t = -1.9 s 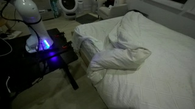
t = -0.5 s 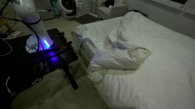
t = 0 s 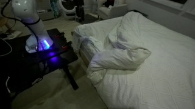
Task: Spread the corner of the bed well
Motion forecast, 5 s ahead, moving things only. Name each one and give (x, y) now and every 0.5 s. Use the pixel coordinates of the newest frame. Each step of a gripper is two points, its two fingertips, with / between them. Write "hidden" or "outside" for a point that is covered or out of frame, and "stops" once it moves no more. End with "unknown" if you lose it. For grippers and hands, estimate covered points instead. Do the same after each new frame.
white duvet: (146, 66) (146, 66) (146, 66) (146, 66) (146, 66) (146, 66) (146, 66) (146, 66) (147, 66) (148, 66) (152, 64)
gripper: (81, 22)/(83, 20) (89, 30)/(90, 27) (97, 40)/(96, 36) (97, 51)/(95, 46) (97, 58)/(96, 53) (97, 64)/(95, 59) (96, 66)/(96, 61) (98, 66)/(98, 64) (97, 62)/(97, 62) (107, 51)/(107, 51) (131, 32)/(131, 32)

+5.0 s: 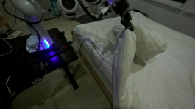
white duvet: (152, 64) (158, 59) (162, 55) (163, 56) (158, 60) (151, 66) stops
gripper: (131, 32)/(131, 32) (160, 2)/(160, 2) outside outside outside outside outside (124, 4)/(123, 2) (106, 14)/(105, 12) (100, 21)/(100, 18) (98, 23)/(99, 20)

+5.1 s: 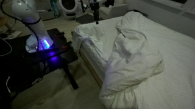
gripper: (98, 24)/(99, 21) (96, 27)/(98, 24) (97, 27)/(98, 24) (97, 32)/(99, 29) (100, 37)/(102, 33) (101, 41)/(103, 38) (100, 43)/(102, 40) (98, 44)/(101, 41) (97, 45)/(99, 43) (98, 45)/(98, 44) (98, 45)/(98, 45)

